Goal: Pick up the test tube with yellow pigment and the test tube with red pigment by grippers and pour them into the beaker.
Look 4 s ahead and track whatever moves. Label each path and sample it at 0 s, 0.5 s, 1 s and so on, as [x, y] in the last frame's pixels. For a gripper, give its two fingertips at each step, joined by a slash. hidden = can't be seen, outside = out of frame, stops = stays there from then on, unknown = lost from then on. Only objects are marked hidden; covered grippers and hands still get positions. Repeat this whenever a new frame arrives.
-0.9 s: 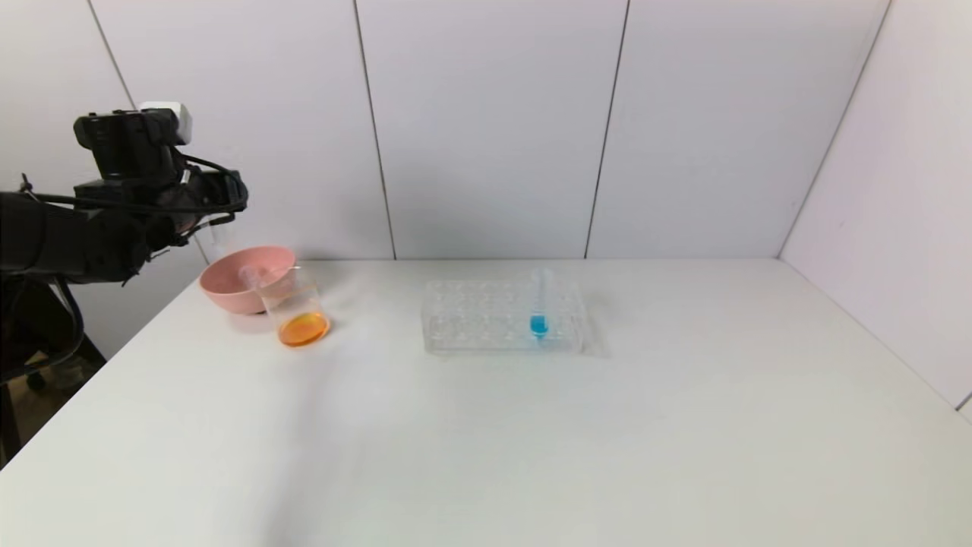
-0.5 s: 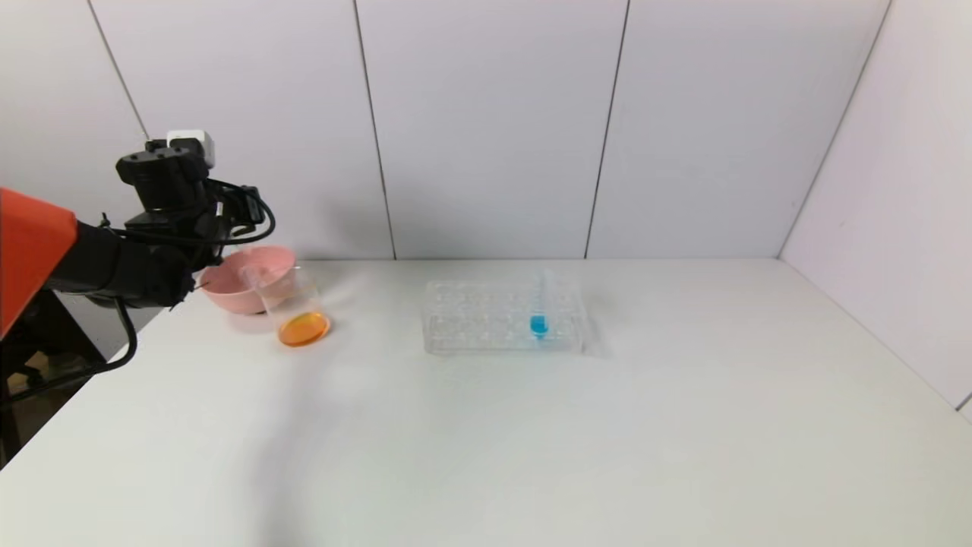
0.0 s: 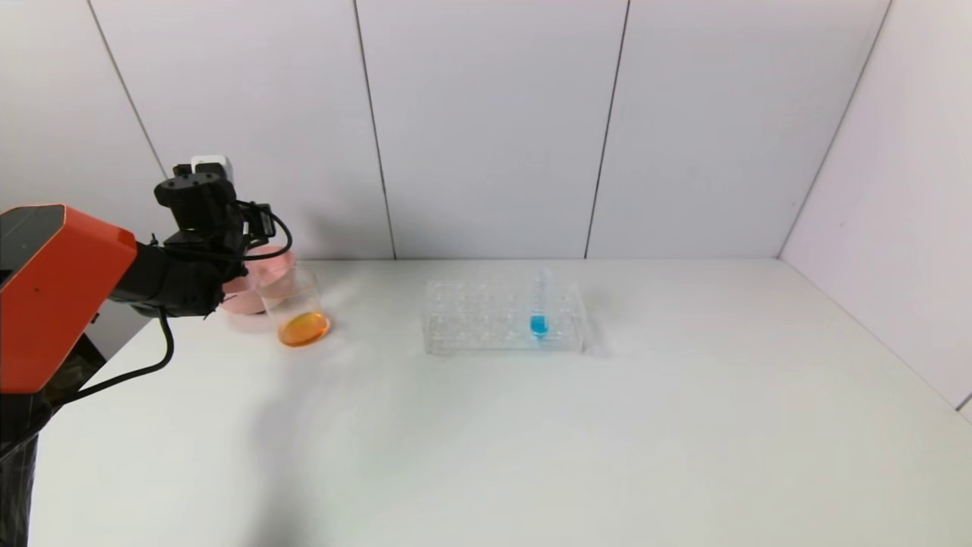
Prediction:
robot's left gripper: [231, 205]/[247, 203] [210, 204]/[259, 199] [182, 185]/[256, 180] [147, 188]/[230, 191] outside/[72, 202] outside outside outside outside

